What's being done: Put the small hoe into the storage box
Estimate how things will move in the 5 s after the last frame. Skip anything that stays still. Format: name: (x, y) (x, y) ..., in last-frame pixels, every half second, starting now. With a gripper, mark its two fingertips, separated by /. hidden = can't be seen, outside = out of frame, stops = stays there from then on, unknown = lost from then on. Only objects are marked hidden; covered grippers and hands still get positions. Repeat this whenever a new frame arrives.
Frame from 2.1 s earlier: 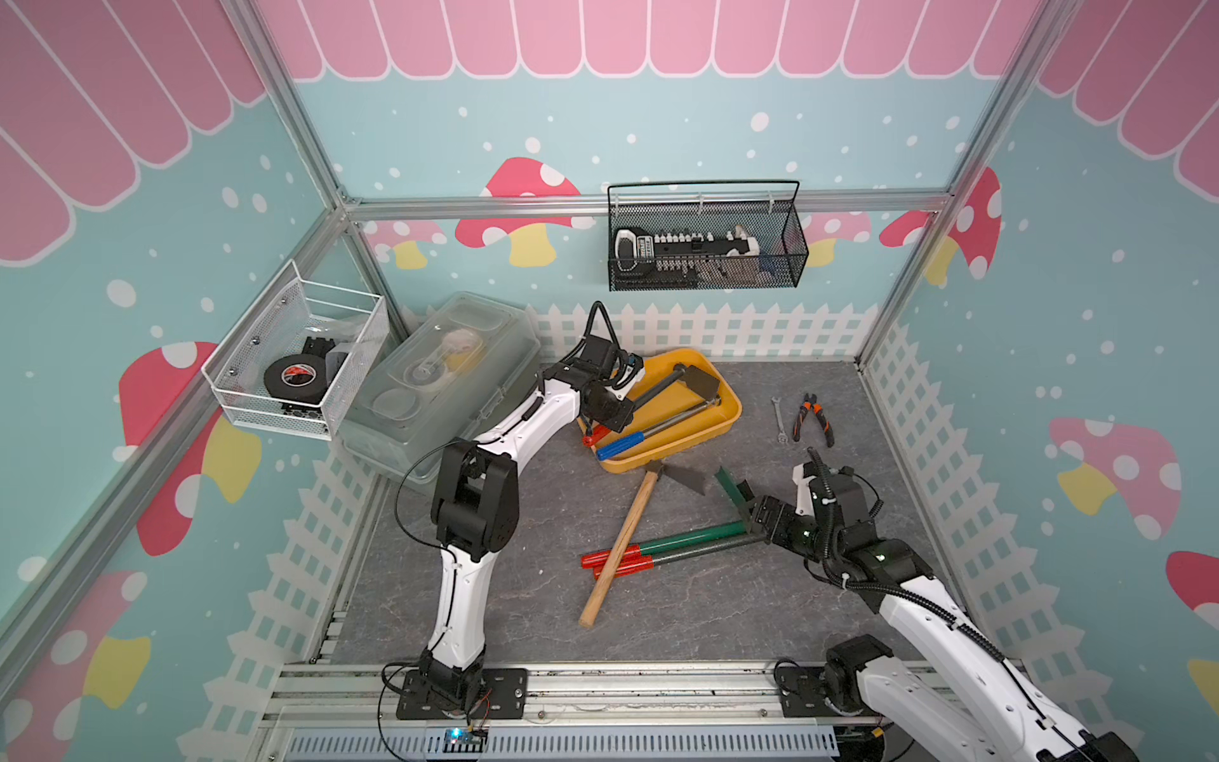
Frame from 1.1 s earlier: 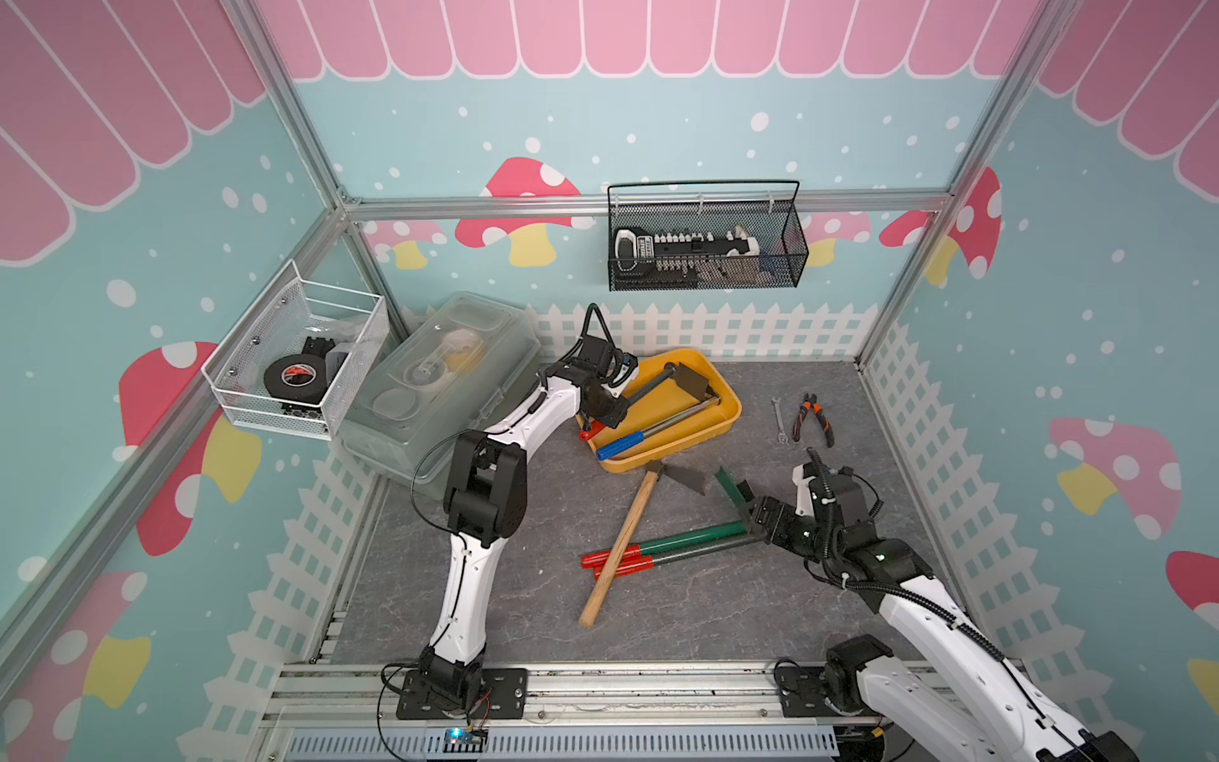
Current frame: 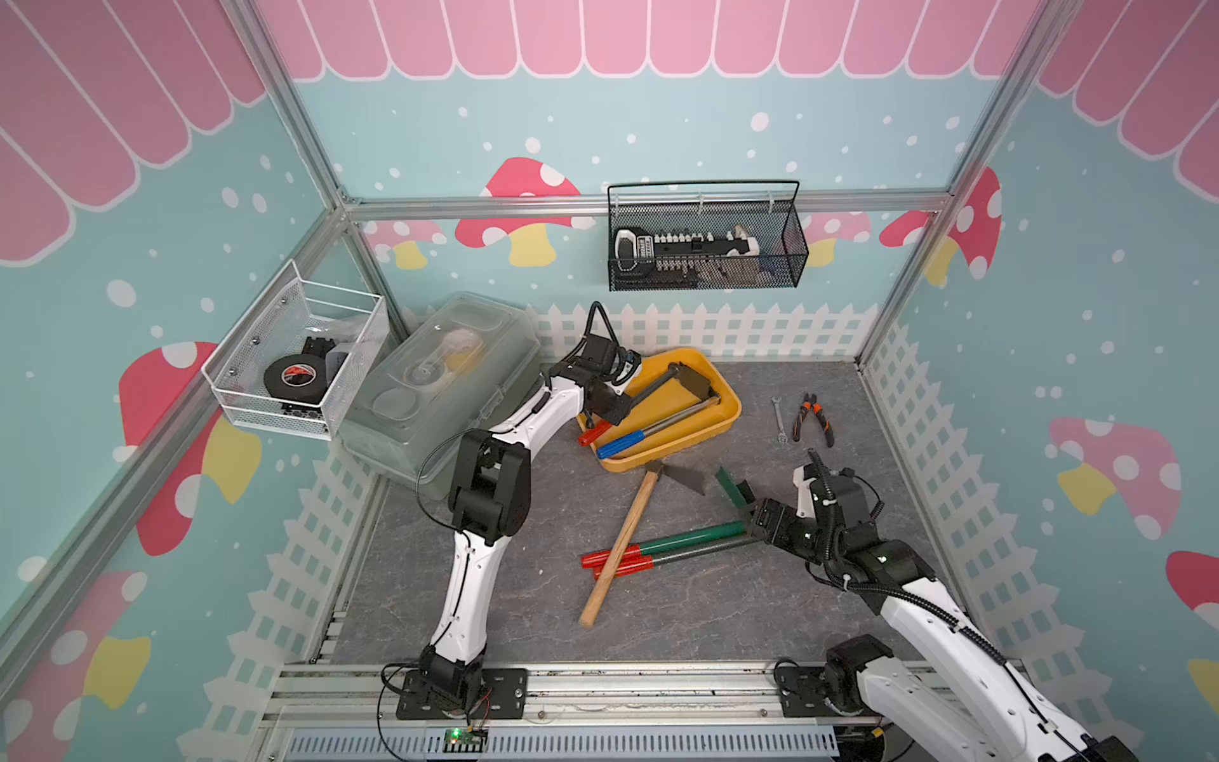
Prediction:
robot's left gripper: (616, 405)/(627, 413) (605, 396)/(624, 405) (589, 390)/(613, 396) (602, 443)/(626, 450) (608, 486)/(632, 495) (618, 513)/(641, 521) (621, 526)/(643, 535) stops
robot's right gripper: (742, 511)/(782, 528) (742, 513)/(783, 528) (743, 513)/(785, 526) (740, 510)/(781, 522) (735, 509)/(776, 520) (728, 508)/(767, 519) (721, 508)/(759, 517) stops

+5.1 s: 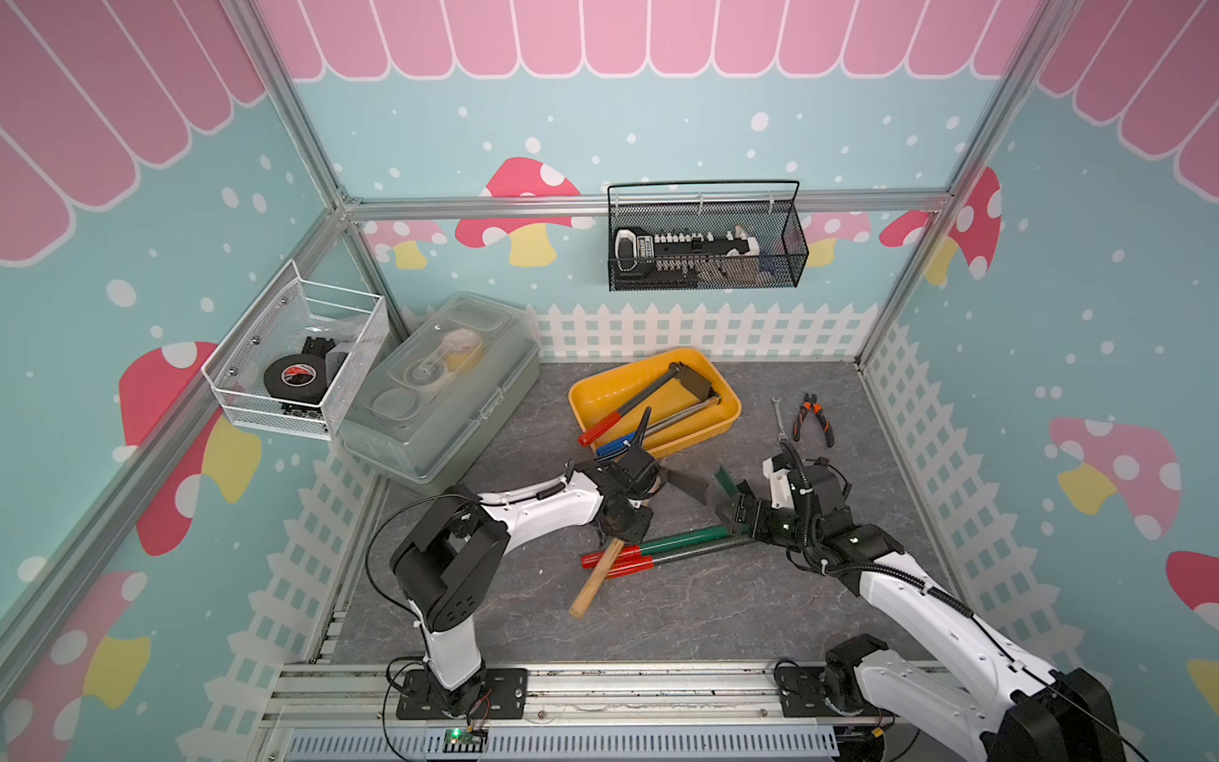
wooden-handled hoe: (632, 528) (635, 524) (633, 514) (628, 491) (627, 462) (630, 440) (630, 427) (634, 416) (639, 410) stops
robot's left gripper: (628, 529)/(637, 533) (631, 525)/(640, 528) (631, 515)/(639, 519) (633, 494)/(641, 499) (629, 455)/(637, 461) (633, 437)/(641, 442) (631, 425)/(638, 430) (634, 406)/(641, 411) stops

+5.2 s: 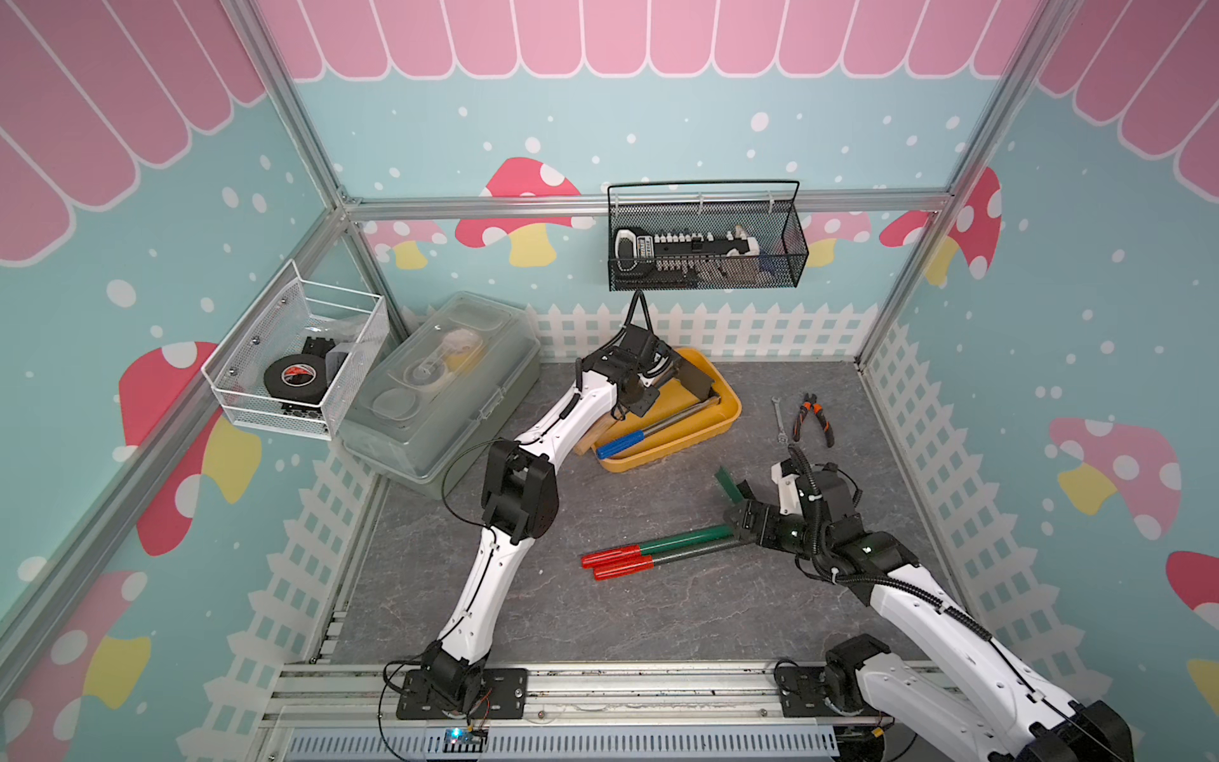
robot's left gripper: (635, 394)/(641, 399) (631, 397)/(637, 402) (634, 394)/(640, 399) (636, 397)/(642, 402) (634, 392)/(645, 402) (634, 387)/(649, 401) (643, 374)/(661, 389) (644, 427)/(663, 443) (631, 474)/(650, 490) (639, 533)/(656, 550) (645, 556)/(661, 573)

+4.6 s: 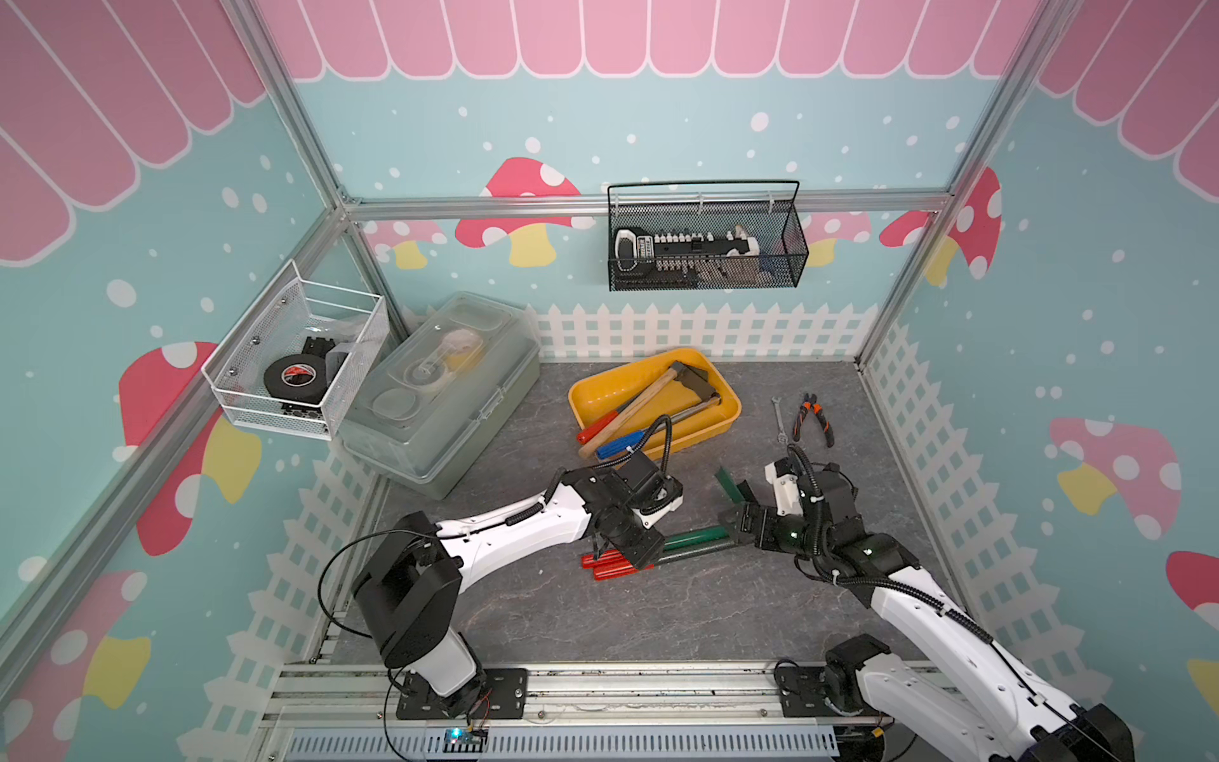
grey hoe with red grip: (688, 541) (688, 541) (688, 543) (690, 545) (693, 543) (698, 541) (702, 542) (715, 541) (727, 550) (733, 555) (739, 559)
robot's left gripper: (641, 541)/(657, 558) (644, 560)/(660, 577) (644, 564)/(659, 579) (648, 564)/(662, 577) (658, 565)/(667, 576) (666, 566)/(673, 574) (669, 569)/(675, 577) (686, 569)/(692, 576) (702, 583)/(708, 590) (707, 588)/(713, 595) (713, 592)/(720, 599)
robot's right gripper: (720, 517)/(758, 523) (720, 517)/(757, 525) (723, 519)/(759, 528) (726, 518)/(762, 528) (731, 517)/(768, 528) (734, 517)/(770, 530) (735, 536)/(766, 557) (734, 539)/(754, 562) (733, 537)/(747, 560) (737, 539)/(746, 557) (744, 545)/(748, 555)

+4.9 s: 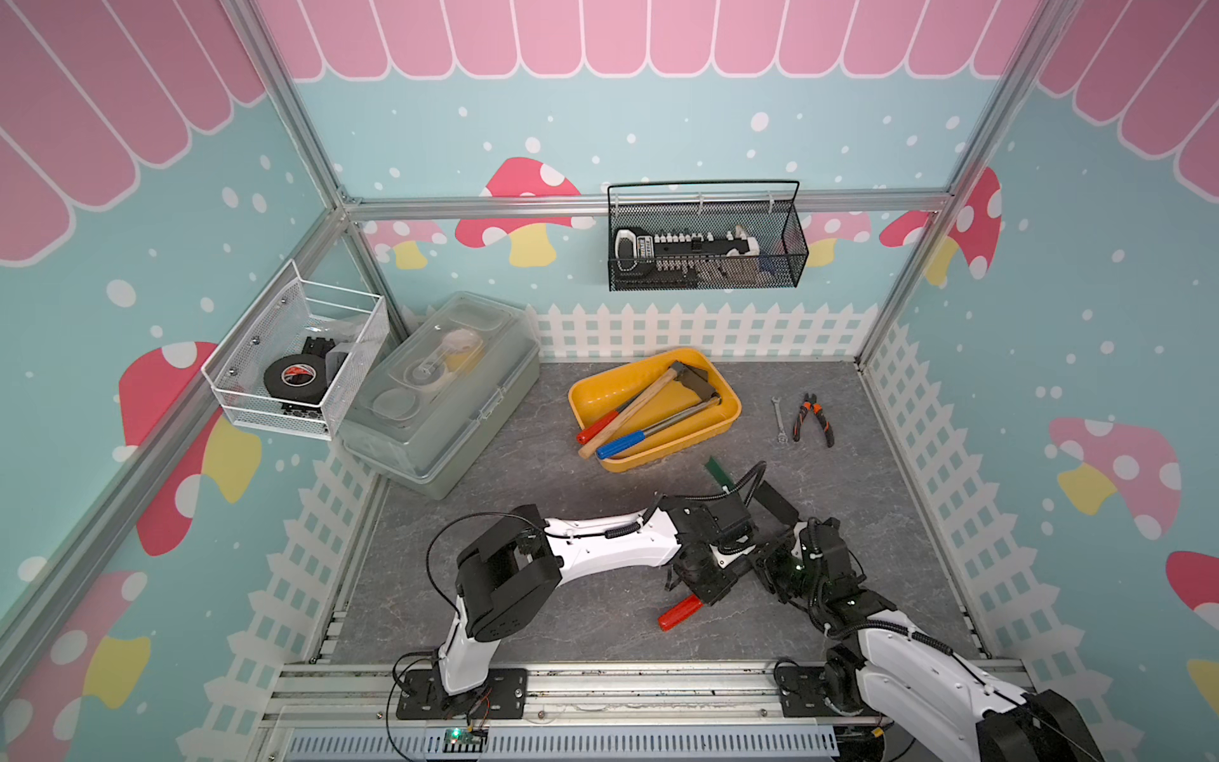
grey hoe with red grip: (737, 558) (745, 560) (752, 562) (756, 558) (755, 560) (750, 552) (747, 541) (746, 528) (744, 517) (742, 512) (737, 503)
robot's left gripper: (712, 590)/(719, 597) (719, 593)/(725, 600) (720, 591)/(732, 603) (723, 592)/(734, 604) (727, 597)/(734, 605) (720, 582)/(727, 589) (719, 568)/(726, 576) (720, 551)/(727, 559) (720, 537)/(728, 545) (719, 529)/(727, 537) (718, 524)/(725, 532)
robot's right gripper: (743, 546)/(748, 557) (754, 544)/(757, 552) (762, 547)/(765, 556) (765, 544)/(768, 552) (765, 546)/(767, 554) (763, 537)/(769, 554) (765, 531)/(774, 556) stops

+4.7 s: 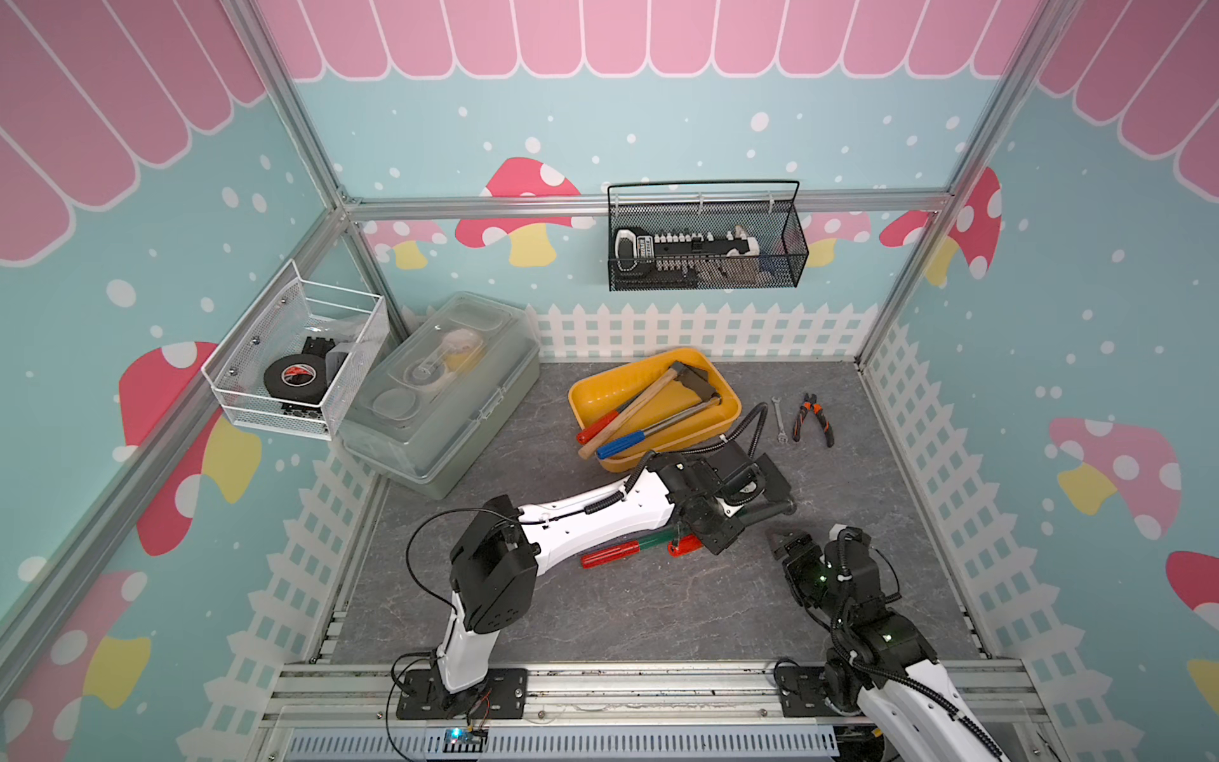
grey hoe with red grip: (741, 512) (735, 497) (729, 482) (719, 462) (702, 437) (690, 417) (686, 410) (683, 405) (679, 407) stops
robot's left gripper: (719, 528)/(726, 536) (720, 520)/(728, 528) (712, 507)/(720, 514) (699, 482)/(707, 490) (680, 459)/(688, 465) (671, 435)/(679, 441) (667, 428)/(675, 433) (663, 421)/(670, 425) (659, 423)/(666, 427) stops

